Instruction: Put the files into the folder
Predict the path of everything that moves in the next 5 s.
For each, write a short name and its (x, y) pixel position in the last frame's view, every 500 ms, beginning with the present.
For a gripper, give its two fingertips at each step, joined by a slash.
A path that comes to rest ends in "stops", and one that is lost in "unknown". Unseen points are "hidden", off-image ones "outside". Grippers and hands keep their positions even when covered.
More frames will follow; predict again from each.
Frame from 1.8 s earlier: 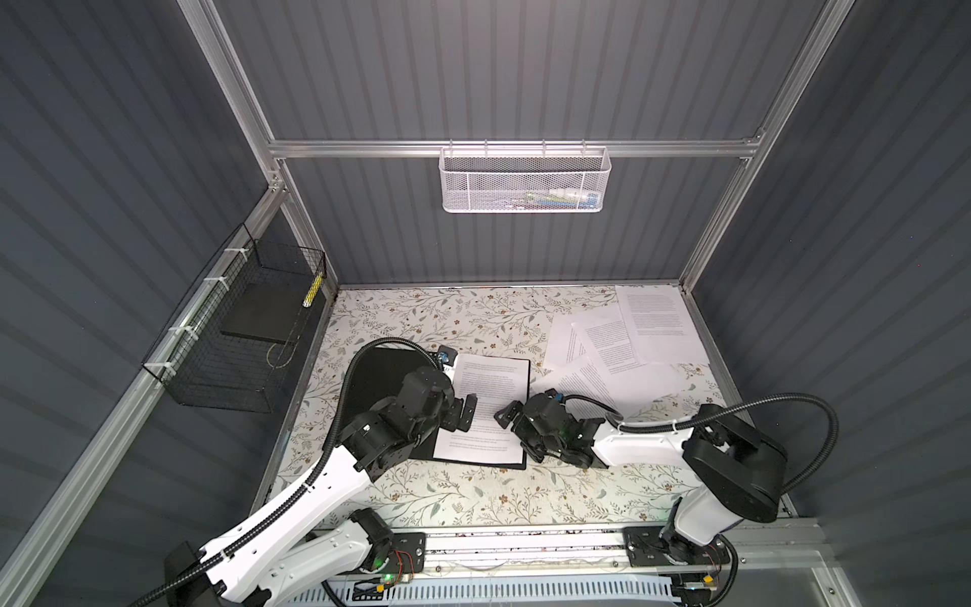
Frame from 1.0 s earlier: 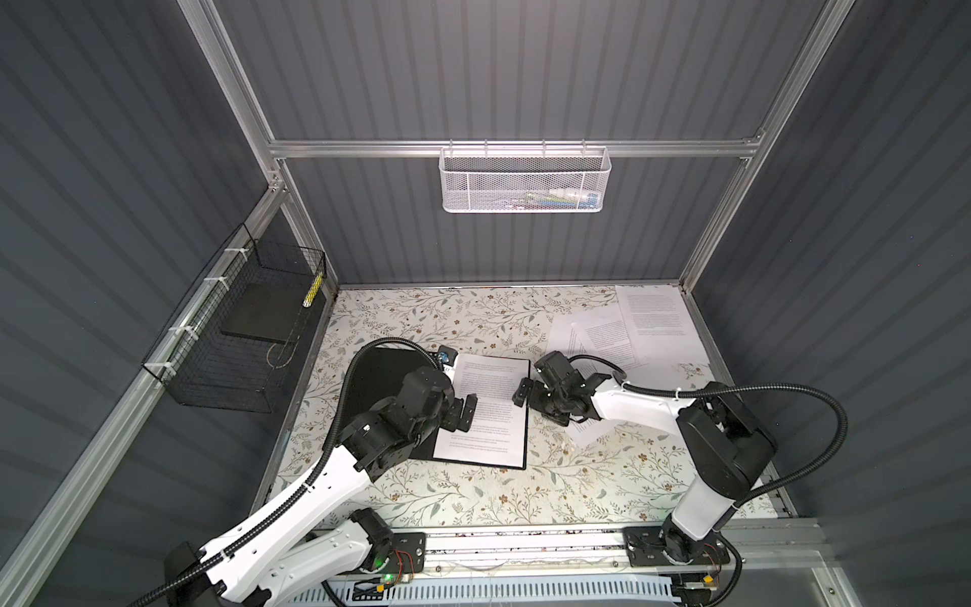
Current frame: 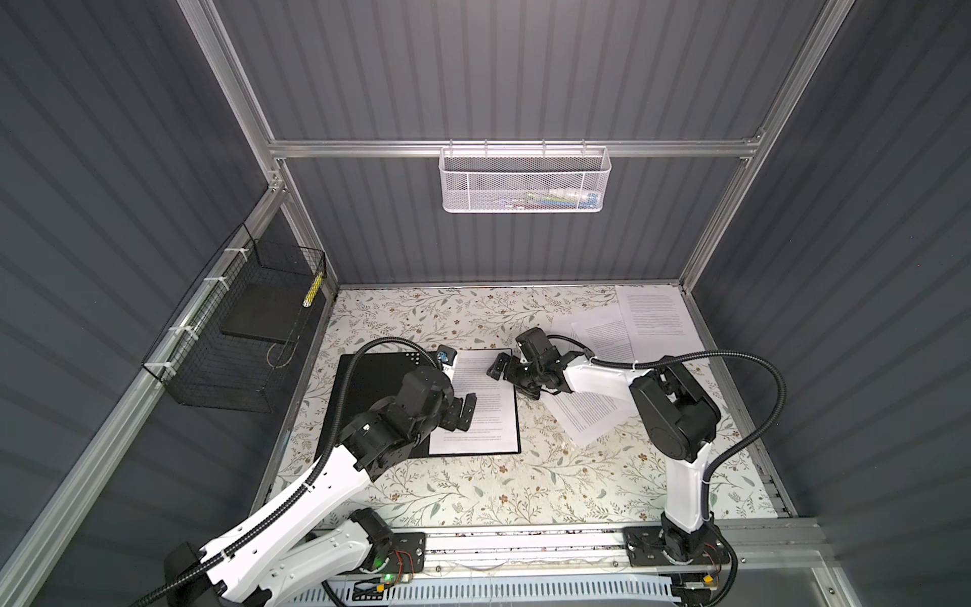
printed paper sheet: (584, 398) (584, 398) (584, 398) (586, 401) (589, 408) (593, 416) (586, 421) (588, 443) (589, 456) (591, 455) (595, 448)
robot's left gripper: (432, 381)/(473, 396) (443, 387)/(482, 403) (527, 414)/(560, 430) (591, 432)/(624, 451) (589, 440)/(621, 458) (551, 456)/(582, 480) (610, 430)/(642, 448) (625, 456)/(656, 474) (614, 473)/(644, 492) (561, 475)/(594, 494) (544, 477)/(578, 494)
robot's right gripper: (487, 373)/(514, 388) (533, 373)/(560, 389) (605, 393)/(633, 416) (634, 397)/(658, 425) (635, 400)/(659, 428) (634, 401)/(660, 429) (645, 388)/(669, 417) (656, 382)/(681, 412) (640, 394)/(662, 424) (627, 393)/(649, 422) (622, 390)/(647, 416)

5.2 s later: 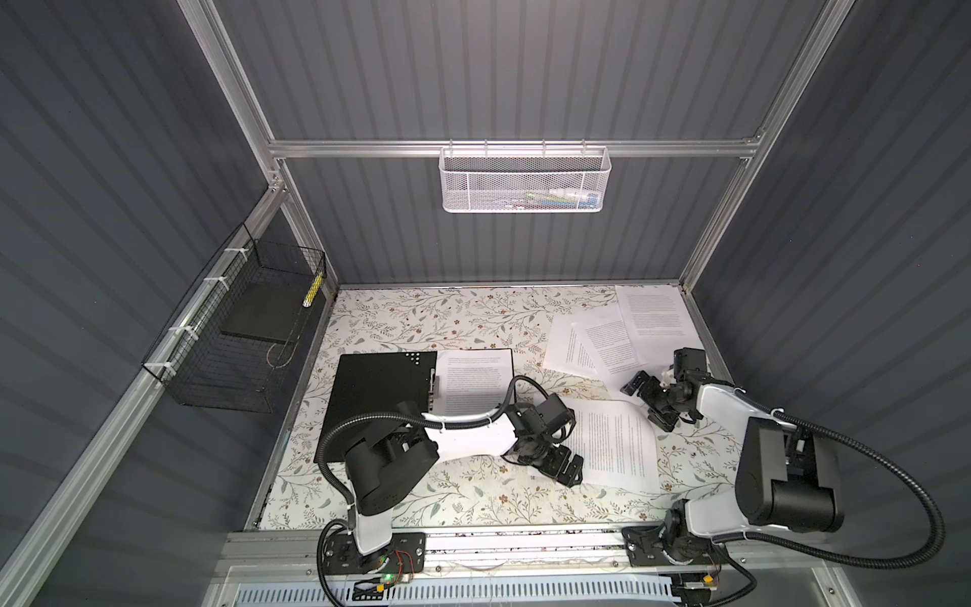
printed paper sheet: (596, 442) (608, 429) (602, 420) (595, 410) (589, 401) (587, 399) (584, 395) stops
robot's left gripper: (545, 464)/(579, 480) (546, 424)/(577, 445) (549, 392)/(571, 422) (553, 373)/(569, 405) (547, 361)/(560, 393) (545, 359)/(556, 392) (542, 357)/(550, 390) stops
robot's right gripper: (622, 390)/(648, 417) (619, 397)/(644, 424) (614, 390)/(634, 416) (613, 388)/(638, 410) (609, 390)/(633, 412) (609, 381)/(631, 404) (609, 376)/(630, 398) (603, 377)/(623, 398) (600, 371)/(619, 387) (593, 373)/(607, 384) (591, 364)/(602, 373)

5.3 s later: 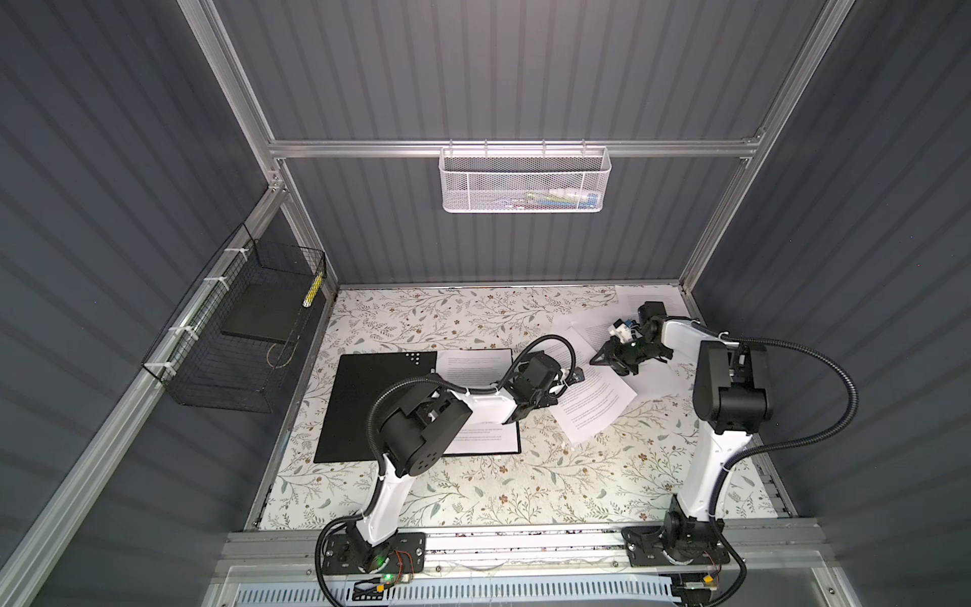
printed paper sheet: (580, 390) (578, 386) (578, 385) (575, 375) (531, 357) (498, 377) (480, 398) (475, 399) stops
robot's left gripper: (539, 355)/(548, 388) (540, 356)/(549, 388) (544, 345)/(567, 378) (478, 357)/(516, 373) (403, 391)/(446, 396) (415, 391)/(457, 399) (423, 395)/(463, 404) stops
robot's right gripper: (589, 363)/(597, 369) (589, 366)/(592, 368) (594, 362)/(594, 363) (591, 359)/(592, 360) (501, 337)/(502, 337) (526, 382)/(527, 382) (511, 385)/(512, 386) (501, 387)/(502, 388) (495, 389)/(496, 390) stops

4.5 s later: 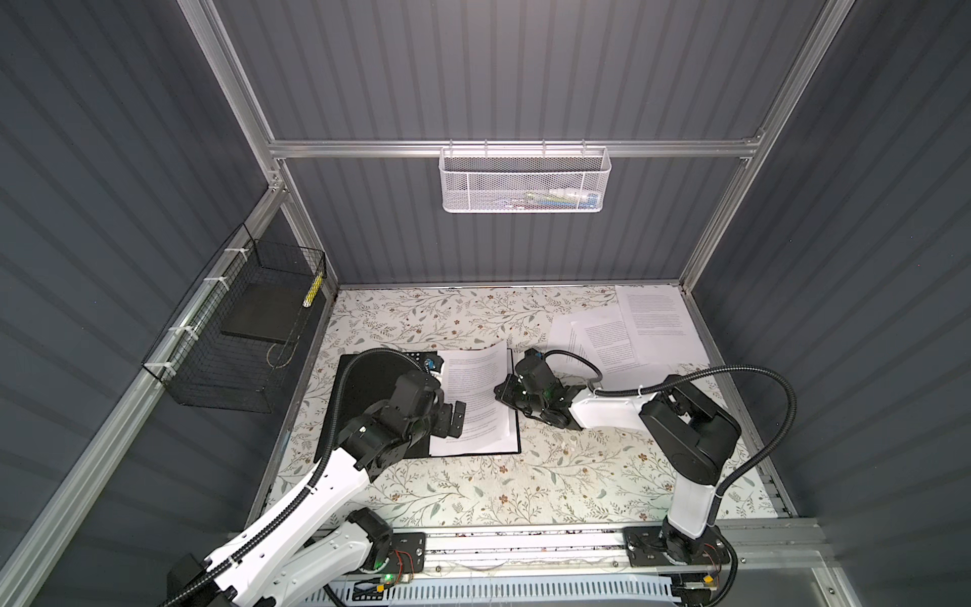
printed paper sheet: (633, 363) (633, 363) (633, 363) (633, 363) (633, 363) (633, 363) (633, 363) (633, 363) (633, 363) (625, 363) (613, 370)
robot's right gripper: (494, 389)/(495, 390) (494, 391)/(495, 392) (492, 391)/(493, 391) (492, 391)/(493, 392) (488, 391)/(496, 396) (490, 391)/(505, 399) (488, 388)/(505, 396) (498, 381)/(529, 393) (610, 380)/(641, 402) (594, 379)/(624, 398) (572, 386)/(601, 405)

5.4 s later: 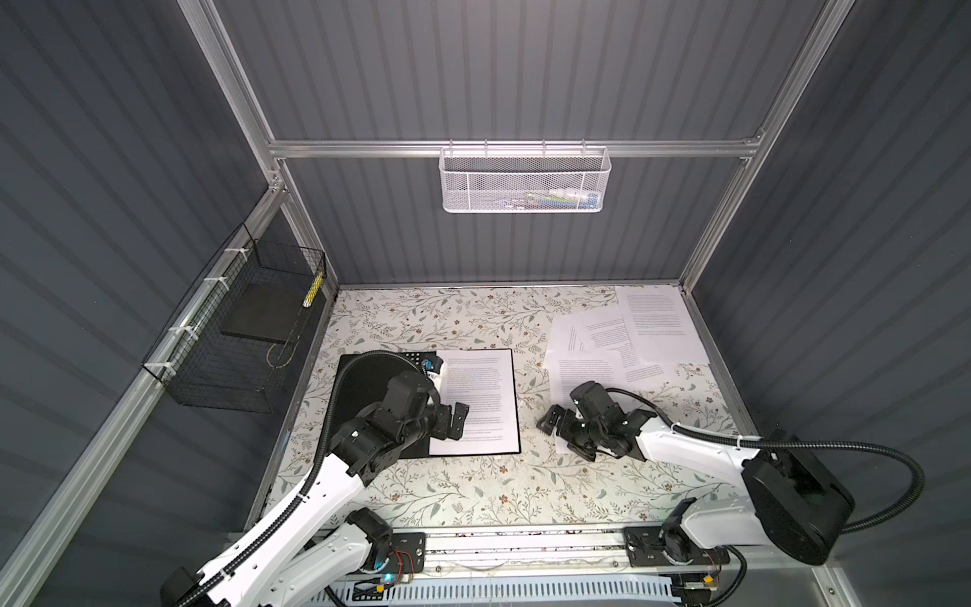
printed paper sheet: (590, 399) (592, 408) (594, 409) (595, 411) (584, 429) (580, 431) (577, 429) (576, 428) (576, 425) (578, 415) (579, 411)
robot's left gripper: (427, 397)/(466, 408) (495, 413)/(528, 430) (584, 429)/(616, 451) (579, 442)/(610, 464) (566, 456)/(595, 481) (559, 454)/(587, 482) (554, 450)/(580, 479) (551, 448)/(578, 478) (551, 448)/(577, 478) (554, 440)/(579, 472) (556, 437)/(579, 469)
robot's right gripper: (539, 424)/(568, 444) (589, 370)/(615, 392) (615, 369)/(639, 392) (614, 378)/(638, 401) (603, 362)/(631, 382) (588, 378)/(618, 396) (584, 382)/(614, 400) (589, 382)/(618, 402) (579, 380)/(607, 400) (573, 396)/(597, 417) (587, 403)/(610, 426)

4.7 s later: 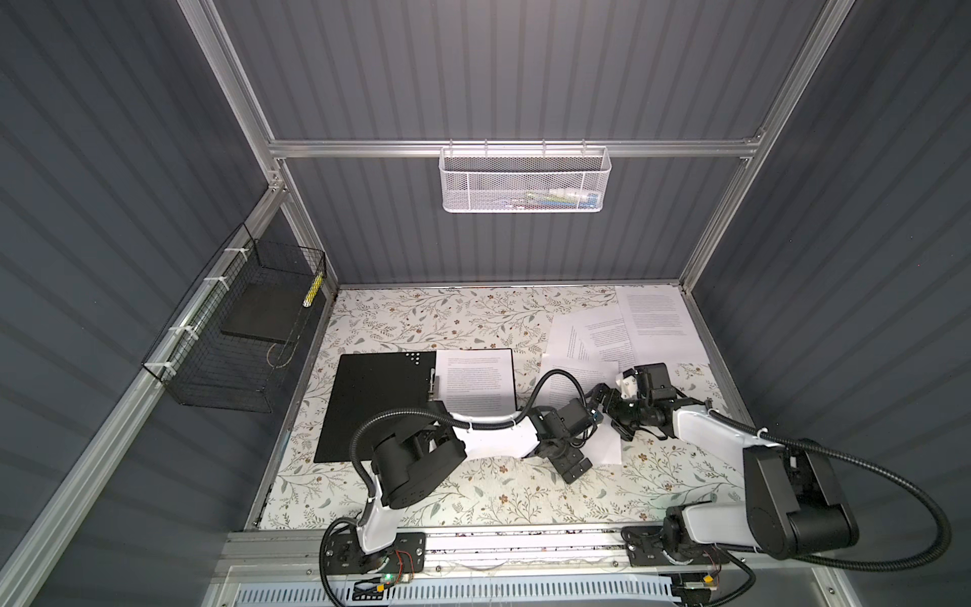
printed paper sheet: (580, 411) (578, 411) (578, 409) (578, 407) (582, 403) (580, 386) (532, 371) (492, 364) (479, 383) (473, 399) (473, 399)
robot's left gripper: (556, 437)/(580, 469) (556, 436)/(580, 468) (556, 436)/(580, 468) (556, 436)/(581, 467) (555, 412)/(583, 445) (473, 379)/(516, 396) (408, 380)/(454, 385) (396, 385)/(437, 378) (397, 386)/(436, 379) (404, 386)/(443, 380) (406, 385)/(445, 380)
robot's right gripper: (579, 402)/(602, 424) (588, 404)/(607, 424) (595, 404)/(605, 413) (603, 410)/(604, 411) (608, 403)/(609, 403) (594, 381)/(595, 381) (528, 350)/(529, 350) (498, 345)/(499, 345) (509, 401)/(510, 401) (501, 392)/(502, 392) (497, 393)/(498, 394)

